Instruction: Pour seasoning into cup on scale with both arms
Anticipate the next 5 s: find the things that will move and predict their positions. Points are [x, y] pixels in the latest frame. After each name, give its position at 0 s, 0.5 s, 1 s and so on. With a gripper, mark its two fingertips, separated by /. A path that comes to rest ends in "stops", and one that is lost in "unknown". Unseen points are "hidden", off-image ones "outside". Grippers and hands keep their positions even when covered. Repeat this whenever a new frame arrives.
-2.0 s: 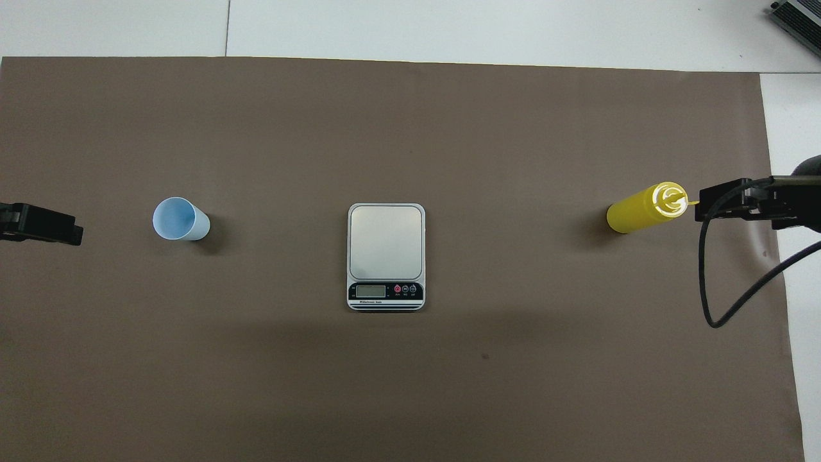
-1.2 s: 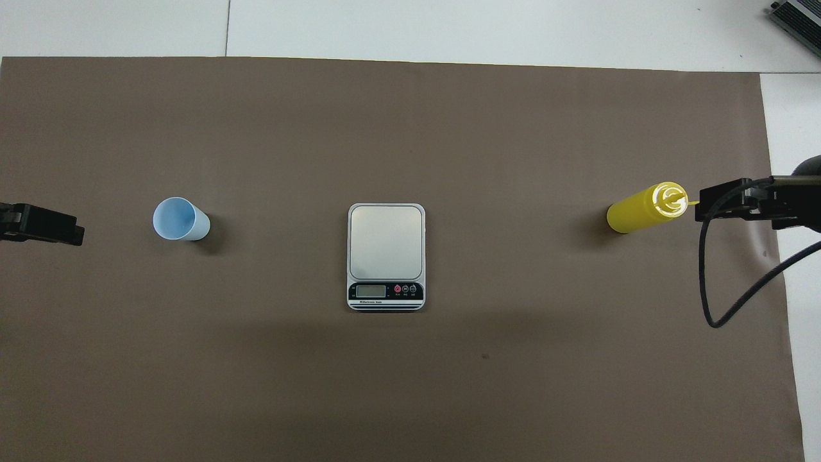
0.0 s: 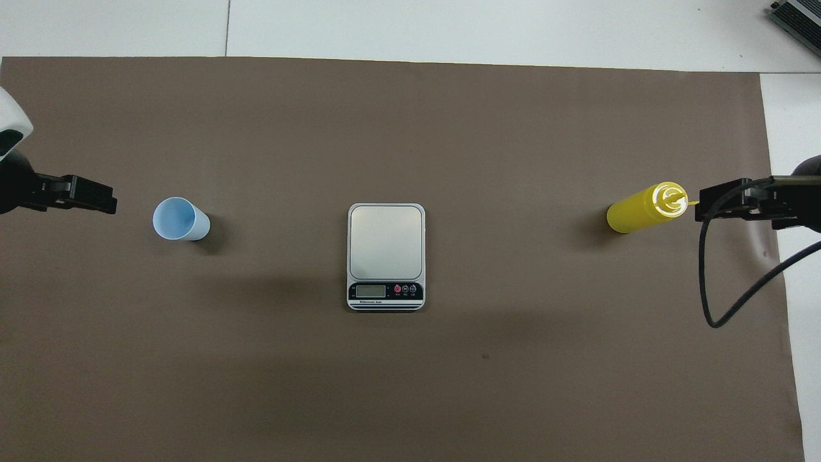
light blue cup: [181, 219] [181, 219] [181, 219] [181, 219] [180, 218] [179, 210] [201, 197] [290, 205] [363, 216] [380, 224] [382, 229]
robot's left gripper: [107, 203]/[42, 202] [129, 187]/[74, 190] [157, 212]/[107, 220] [173, 225]/[126, 233] [169, 227]/[150, 230] [152, 210]/[150, 210] [176, 198]/[174, 198] [271, 205]/[269, 205] [342, 218]/[340, 218] [358, 225]/[356, 226] [361, 230]/[359, 231]
robot's right gripper: [775, 219]/[702, 212] [775, 219]/[702, 212] [775, 219]/[702, 212] [775, 219]/[702, 212] [775, 219]/[702, 212] [775, 219]/[702, 212] [775, 219]/[702, 212] [775, 219]/[702, 212] [775, 219]/[702, 212] [778, 219]/[705, 211] [791, 220]/[718, 210]

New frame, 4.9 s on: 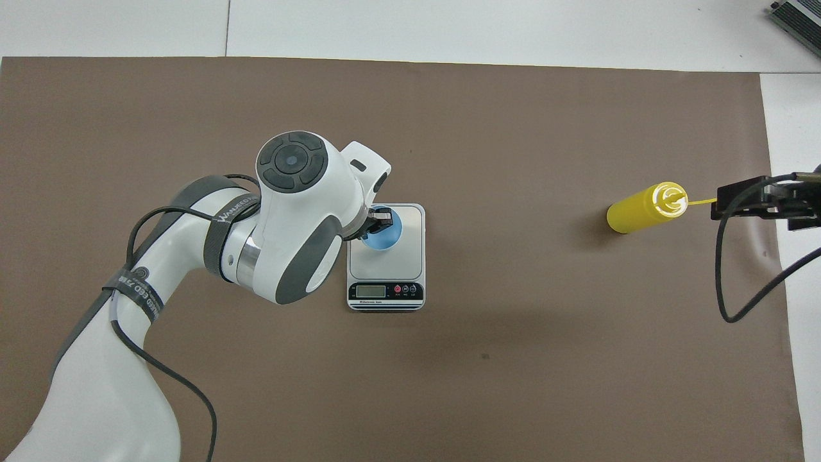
yellow squeeze bottle: [647, 208] [647, 208] [647, 208] [647, 208] [647, 208] [647, 208] [647, 208] [647, 208] [644, 202] [639, 192] [632, 170]
robot's left gripper: [359, 229]/[357, 229] [374, 229]/[353, 232] [321, 180]/[266, 191] [229, 175]/[169, 180] [174, 204]/[112, 200] [144, 203]/[81, 202] [117, 200]/[50, 198] [95, 206]/[22, 204] [81, 209]/[8, 210] [81, 210]/[8, 211] [84, 220]/[12, 221]
robot's right gripper: [791, 220]/[718, 210] [793, 220]/[720, 210] [776, 217]/[707, 215] [778, 222]/[724, 241] [756, 226]/[716, 254] [719, 219]/[687, 250] [687, 207]/[657, 238] [663, 193]/[633, 225] [649, 184]/[620, 214] [640, 175]/[613, 204] [626, 161]/[608, 180]

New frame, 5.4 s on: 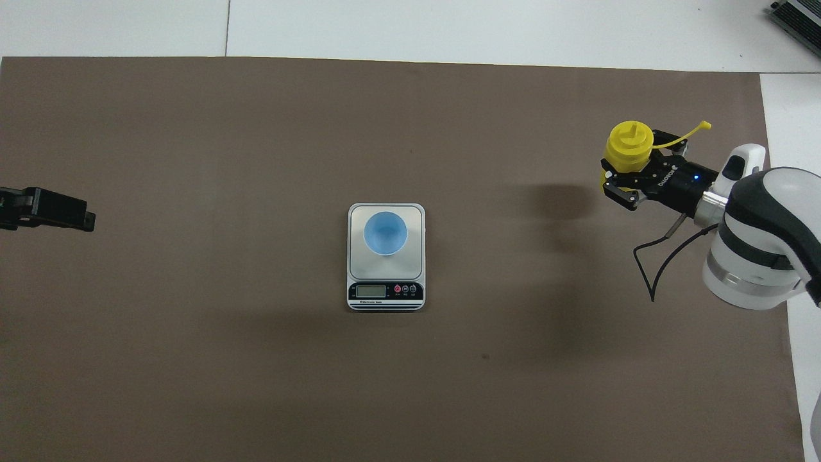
yellow squeeze bottle: [627, 153] [602, 138] [570, 131] [538, 130] [510, 140] [486, 152] [464, 165] [451, 177] stops
robot's right gripper: [614, 143]/[598, 161] [592, 131]/[578, 150] [570, 115]/[558, 137] [537, 114]/[529, 139] [499, 123]/[499, 148] [472, 138]/[478, 160] [449, 149]/[459, 169] [439, 160]/[452, 178] [433, 169]/[447, 186] stops

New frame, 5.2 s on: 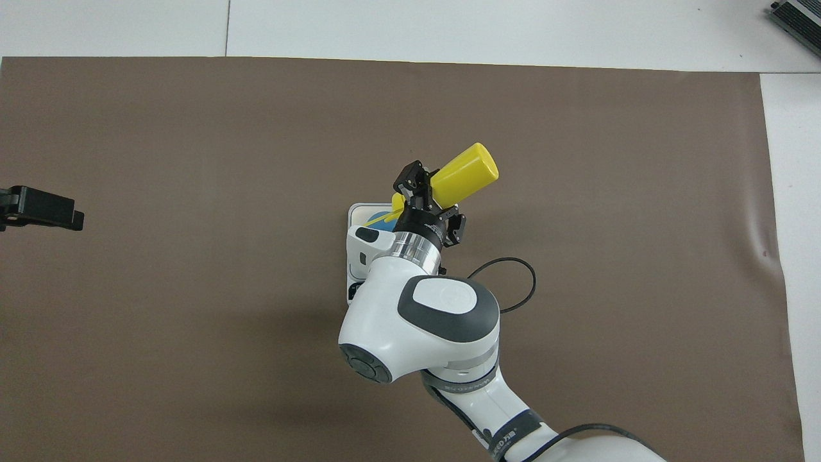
yellow squeeze bottle: [449, 182] [465, 170] [480, 161] [499, 152] [528, 134] [594, 121] [618, 128] [620, 150] [615, 162] [608, 178] [605, 185]
robot's right gripper: [436, 166]/[450, 183] [448, 155]/[460, 174] [464, 142]/[471, 163] [488, 133]/[487, 157] [536, 121]/[527, 146] [591, 107]/[578, 131] [607, 116]/[592, 137] [610, 137]/[594, 155] [602, 148]/[585, 164] [594, 164]/[578, 178] [597, 168]/[575, 186]

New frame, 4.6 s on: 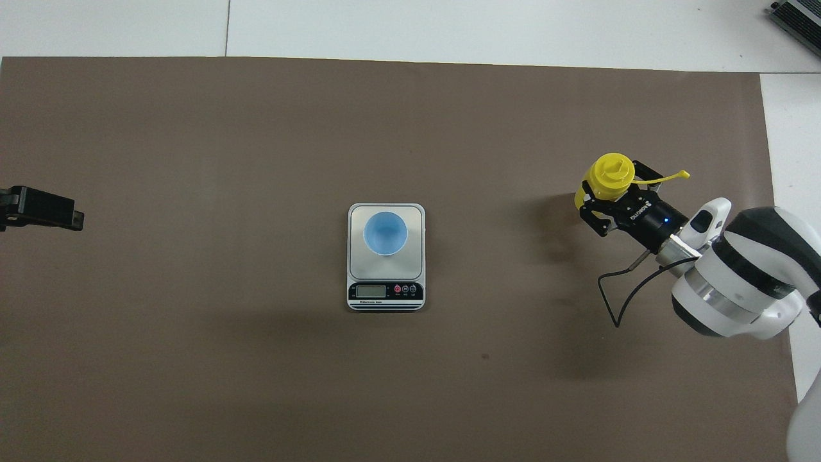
yellow squeeze bottle: [607, 181] [604, 186] [603, 190] [603, 193] [604, 197] stops
robot's right gripper: [594, 166]/[578, 180] [601, 167]/[574, 189] [609, 165]/[573, 195] [617, 168]/[579, 199] [621, 179]/[586, 214] [644, 182]/[612, 221] [672, 184]/[647, 227] [713, 151]/[694, 202] [722, 122]/[698, 180] [707, 123]/[657, 166] [701, 171]/[637, 181]

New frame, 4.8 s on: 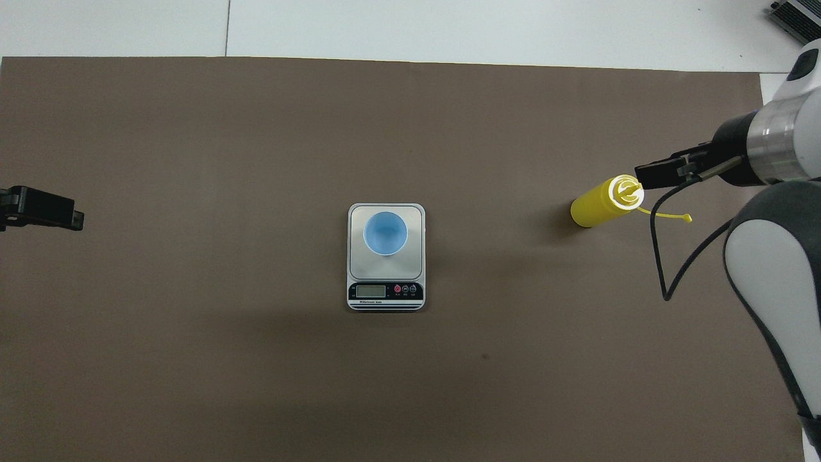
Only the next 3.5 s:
robot's right gripper: [701, 152]/[641, 172] [722, 203]/[654, 206] [733, 212]/[665, 211] stops

